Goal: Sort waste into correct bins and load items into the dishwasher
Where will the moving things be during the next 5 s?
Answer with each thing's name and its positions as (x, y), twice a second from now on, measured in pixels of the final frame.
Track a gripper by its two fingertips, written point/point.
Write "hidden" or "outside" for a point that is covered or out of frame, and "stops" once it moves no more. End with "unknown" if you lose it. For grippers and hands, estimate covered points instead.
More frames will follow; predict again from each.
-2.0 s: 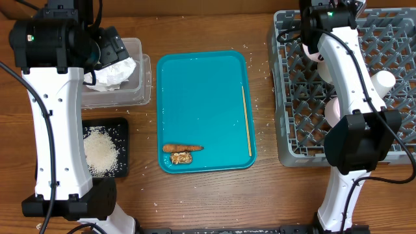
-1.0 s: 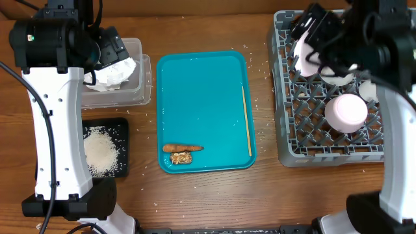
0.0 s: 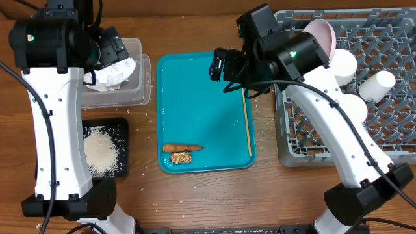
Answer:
wooden chopstick: (246, 121) (246, 121) (246, 121) (246, 121) (246, 121) (242, 121) (233, 119) (230, 113) (278, 79) (301, 68) (284, 72)
robot's right gripper: (211, 73)/(245, 81) (202, 80)/(234, 86) (201, 85)/(232, 90) (211, 98)/(241, 100) (217, 108)/(246, 109) (220, 111)/(247, 112) (234, 117)/(235, 117) (232, 103)/(232, 103) (276, 68)/(276, 68) (312, 49)/(312, 49) (298, 48)/(317, 47)

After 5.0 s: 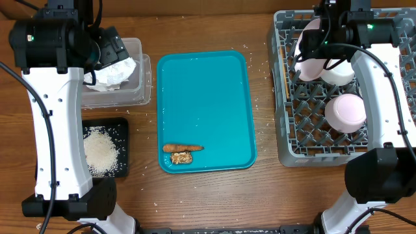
robot's left gripper: (77, 70)/(116, 52) (77, 70)/(116, 52) (77, 70)/(116, 52) (77, 70)/(116, 52) (77, 70)/(116, 52) (77, 70)/(116, 52) (77, 70)/(116, 52) (115, 75)/(149, 55) (158, 93)/(193, 86) (164, 108)/(200, 105) (177, 133)/(209, 133)
robot's right gripper: (300, 48)/(318, 47) (265, 64)/(286, 67) (199, 95)/(230, 97) (246, 79)/(281, 88) (350, 65)/(381, 92) (358, 66)/(389, 94) stops

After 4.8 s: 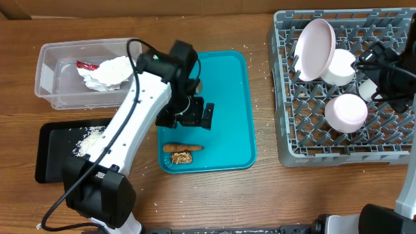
carrot: (182, 148) (182, 148) (182, 148) (182, 148) (182, 148) (182, 148) (182, 148) (182, 147) (183, 143) (188, 134) (191, 129)
granola bar piece: (181, 158) (181, 158) (181, 158) (181, 158) (181, 158) (181, 158) (181, 158) (181, 155) (181, 151) (181, 146) (181, 141)
robot's left gripper: (177, 127)/(210, 128) (176, 147)/(207, 140) (169, 155)/(195, 139) (175, 153)/(195, 133) (176, 152)/(193, 132) (176, 154)/(192, 134) (176, 156)/(193, 136) (176, 155)/(191, 135) (176, 150)/(191, 130) (178, 139)/(194, 120) (181, 133)/(195, 116)

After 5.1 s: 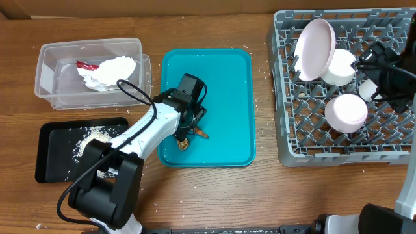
carrot: (191, 128) (191, 128) (191, 128) (191, 128) (191, 128) (191, 128) (191, 128) (191, 122) (186, 117) (159, 101) (115, 104)
robot's left gripper: (182, 131)/(196, 114) (183, 133)/(197, 116) (183, 135)/(199, 117) (181, 128)/(198, 109) (179, 126)/(195, 107) (180, 127)/(198, 108) (183, 128)/(198, 113) (192, 125)/(197, 119) (189, 125)/(193, 121) (158, 101)/(161, 97) (102, 105)/(104, 100)

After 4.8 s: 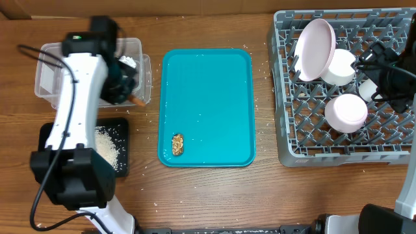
carrot: (126, 95) (99, 119) (94, 137) (100, 147) stops
robot's left gripper: (125, 99)/(127, 95) (80, 118)/(82, 114) (97, 144)/(99, 140) (89, 159)/(102, 133) (81, 158)/(98, 130) (108, 139)/(132, 115) (159, 128)/(190, 114) (166, 143)/(194, 129) (165, 140)/(195, 132) (164, 141)/(194, 140) (163, 146)/(193, 146)

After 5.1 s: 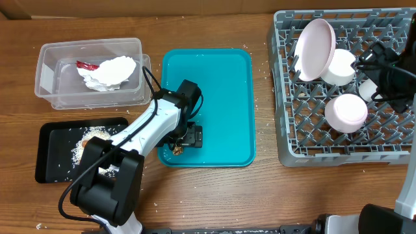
robot's left gripper: (163, 145)/(193, 145) (164, 145)/(194, 146) (164, 146)/(194, 147) (167, 148)/(196, 149) (170, 148)/(193, 149) (173, 148)/(189, 149) (175, 144)/(188, 144) (176, 137)/(189, 138) (168, 127)/(188, 127) (166, 137)/(193, 140) (166, 137)/(194, 142)

